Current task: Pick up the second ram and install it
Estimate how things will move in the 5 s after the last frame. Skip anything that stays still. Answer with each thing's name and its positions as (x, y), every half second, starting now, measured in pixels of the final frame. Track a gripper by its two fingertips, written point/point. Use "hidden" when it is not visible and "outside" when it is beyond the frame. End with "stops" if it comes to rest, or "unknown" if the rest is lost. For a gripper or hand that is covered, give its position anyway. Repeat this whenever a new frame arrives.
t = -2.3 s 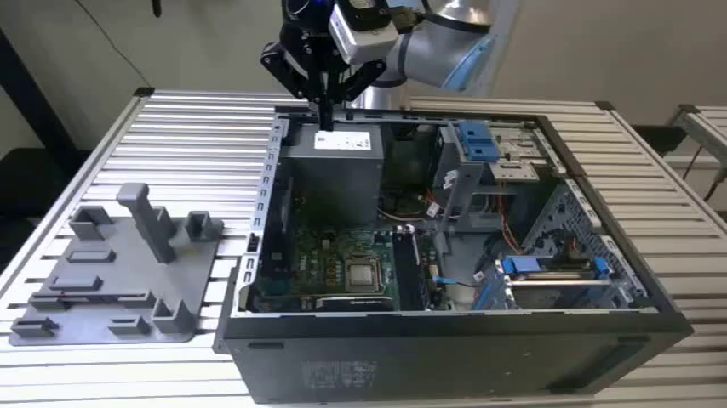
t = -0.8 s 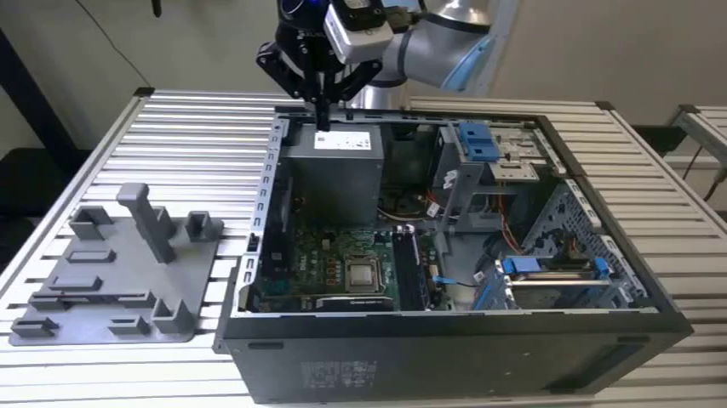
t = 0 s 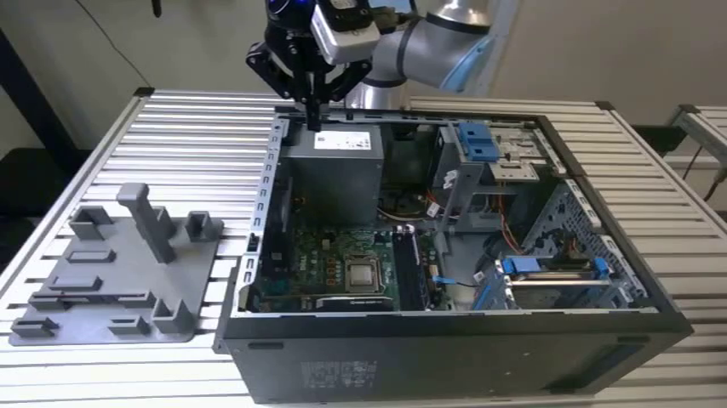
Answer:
gripper: (313, 126)/(313, 126) (304, 127)/(304, 127) (298, 127)/(298, 127) (295, 127)/(294, 127) (291, 127)/(291, 127) (285, 128)/(284, 128) (277, 129)/(277, 129) (270, 129)/(269, 129) (261, 130)/(261, 130) (252, 130)/(251, 130) (243, 130)/(242, 130)

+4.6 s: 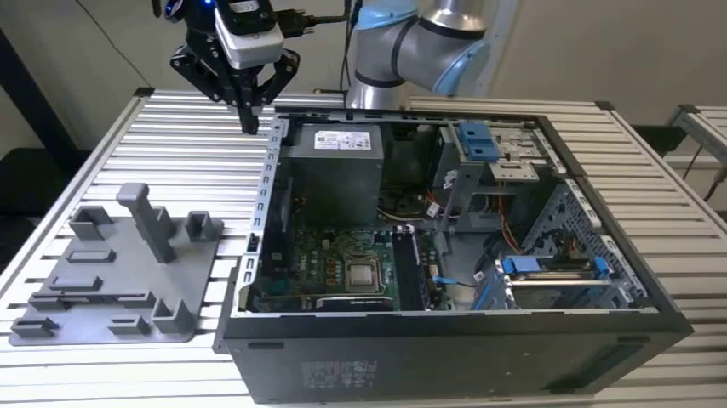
gripper: (250, 130)/(250, 130) (241, 130)/(240, 130) (231, 131)/(231, 130) (221, 131)/(221, 131) (212, 131)/(211, 131) (203, 131)/(203, 131) (195, 132)/(195, 132) (188, 132)/(187, 132) (178, 132)/(177, 132) (167, 133)/(166, 133) (157, 134)/(156, 134)

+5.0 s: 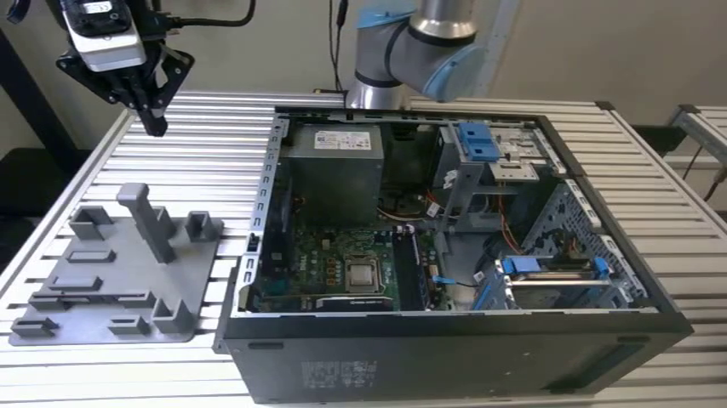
gripper: (157, 134)/(156, 134) (150, 135)/(149, 135) (138, 136)/(138, 136) (123, 137)/(123, 137) (106, 139)/(106, 139) (93, 140)/(93, 140) (84, 141)/(83, 141) (78, 141)/(77, 141) (77, 141)/(77, 141) (75, 145)/(74, 145) (71, 151)/(70, 151)

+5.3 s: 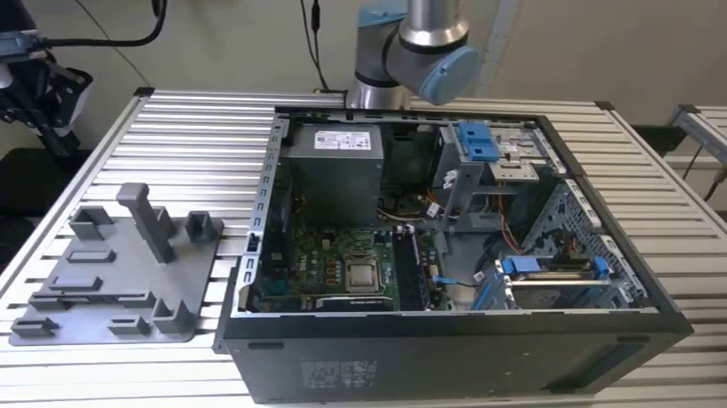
gripper: (68, 155)/(67, 155) (61, 162)/(61, 162) (54, 169)/(54, 169) (46, 181)/(46, 180) (41, 189)/(40, 189) stops

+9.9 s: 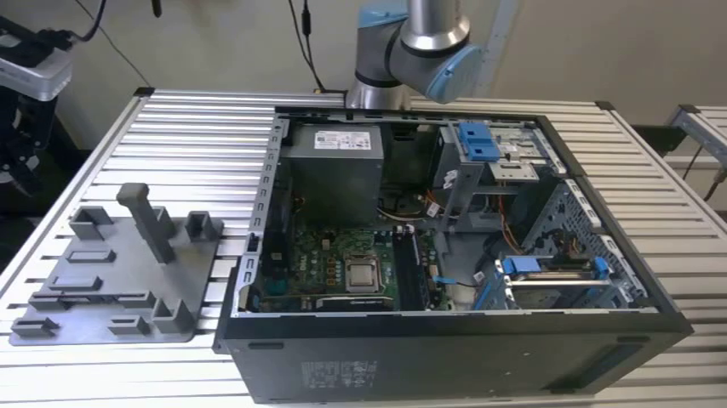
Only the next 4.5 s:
gripper: (34, 194)/(33, 194) (34, 196)/(34, 197) (35, 199)/(35, 199) (36, 202)/(36, 202) (38, 205)/(37, 205) (38, 206)/(38, 207) (38, 206)/(38, 207) (44, 200)/(33, 213) (47, 195)/(29, 218) (50, 199)/(32, 221)

